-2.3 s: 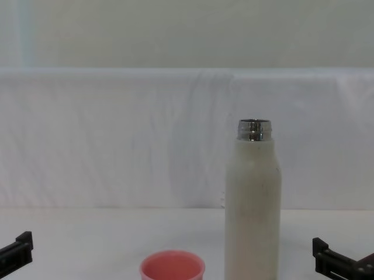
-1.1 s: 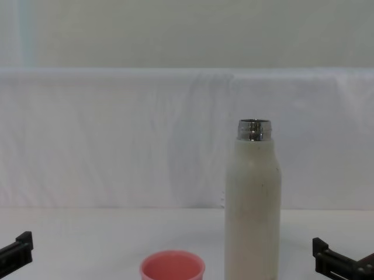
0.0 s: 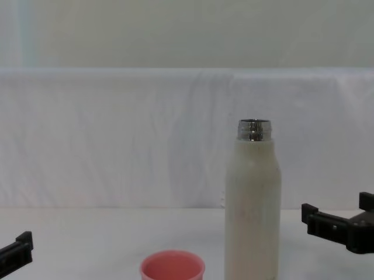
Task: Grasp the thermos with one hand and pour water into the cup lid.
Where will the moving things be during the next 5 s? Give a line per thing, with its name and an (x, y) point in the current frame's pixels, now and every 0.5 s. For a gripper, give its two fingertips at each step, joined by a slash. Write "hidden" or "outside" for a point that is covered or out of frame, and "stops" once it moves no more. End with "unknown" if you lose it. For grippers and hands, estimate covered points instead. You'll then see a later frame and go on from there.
robot's right gripper: (302, 205)/(357, 197) (274, 212)/(325, 199) (255, 209)/(305, 197) (247, 207)/(297, 196) (240, 204)/(290, 193) (239, 203)/(289, 193) (229, 199)/(278, 191) (224, 198)/(272, 191) (218, 196)/(267, 191) stops

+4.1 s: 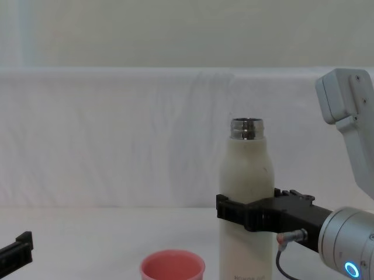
white thermos bottle: (247, 212) (250, 209) (252, 207) (262, 201) (283, 190) (281, 199) (276, 206) (275, 211) (276, 216) (277, 220) (280, 223)
robot's right gripper: (218, 196)/(266, 191) (219, 197)/(265, 192) (219, 197)/(265, 192) (234, 182)/(281, 172) (254, 182)/(300, 157) (251, 209)/(289, 167) (251, 223)/(280, 171) (253, 232)/(276, 177) (255, 239)/(275, 182) (257, 248)/(274, 189) (258, 252)/(272, 191)

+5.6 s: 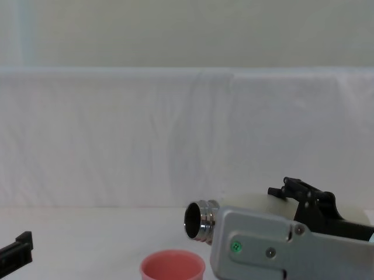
white thermos bottle: (280, 223) (278, 222) (278, 223) (278, 221) (276, 220) (274, 219) (274, 218) (274, 218) (273, 219) (273, 218) (280, 208)
robot's right gripper: (260, 254)/(270, 192) (258, 252)/(266, 191) (259, 252)/(264, 191) (260, 251)/(264, 190) (258, 247)/(261, 187) (256, 247)/(258, 187) (256, 247)/(258, 187) (257, 247)/(258, 187) (256, 248)/(257, 188) (255, 248)/(256, 188) (259, 237)/(265, 176)

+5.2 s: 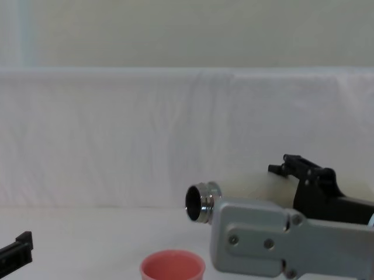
white thermos bottle: (285, 202) (306, 186) (310, 169) (295, 170) (281, 187) (269, 194) (260, 199) (263, 207) (267, 212) stops
robot's right gripper: (264, 228)/(273, 167) (285, 201)/(311, 145) (285, 171)/(327, 133) (262, 169)/(309, 147) (252, 180)/(297, 167) (238, 182)/(284, 174) (232, 188)/(277, 179) (235, 195)/(280, 187) (240, 199)/(286, 192) (244, 200)/(289, 194) (240, 200)/(285, 195)

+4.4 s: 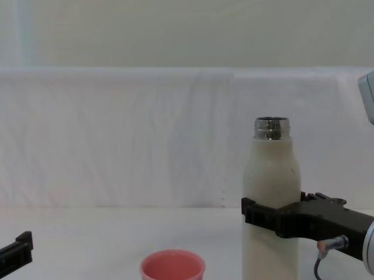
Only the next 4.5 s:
robot's right gripper: (243, 200)/(289, 194) (241, 199)/(286, 194) (239, 202)/(284, 196) (238, 203)/(285, 197) (238, 203)/(285, 197) (243, 202)/(290, 197) (250, 200)/(297, 194) (266, 203)/(316, 197) (272, 227)/(326, 221) (226, 257)/(281, 247)

